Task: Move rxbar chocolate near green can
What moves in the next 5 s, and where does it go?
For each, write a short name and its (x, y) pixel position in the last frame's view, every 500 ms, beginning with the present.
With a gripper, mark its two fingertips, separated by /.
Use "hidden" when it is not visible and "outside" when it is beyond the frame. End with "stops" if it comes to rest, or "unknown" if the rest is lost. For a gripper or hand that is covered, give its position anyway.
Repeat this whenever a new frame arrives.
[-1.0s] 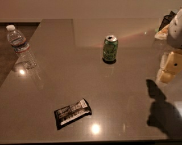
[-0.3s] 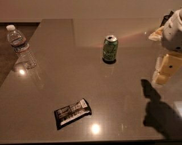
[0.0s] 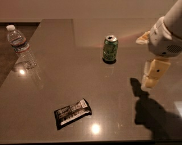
black rxbar chocolate bar: (72, 114) (72, 114) (72, 114) (72, 114) (72, 114) (72, 114) (72, 114) (72, 114) (73, 111) (82, 95) (91, 79)
robot gripper with yellow fingers: (137, 42)/(145, 89) (118, 53)/(131, 100) (103, 68)/(121, 116) (93, 74)/(111, 123) (83, 81)/(102, 131) (80, 84)/(97, 131) (77, 87)/(92, 129) (78, 92)/(89, 123) (80, 98)/(85, 114) (89, 84)/(93, 98) (98, 70)/(101, 82)

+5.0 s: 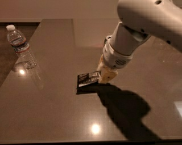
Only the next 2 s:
black rxbar chocolate bar: (91, 79) (100, 70) (109, 61) (112, 61) (113, 61)
robot gripper with yellow fingers: (98, 70)/(101, 82) (107, 63)/(109, 73) (116, 55)/(118, 64) (118, 54)/(120, 63) (120, 54)/(121, 63)

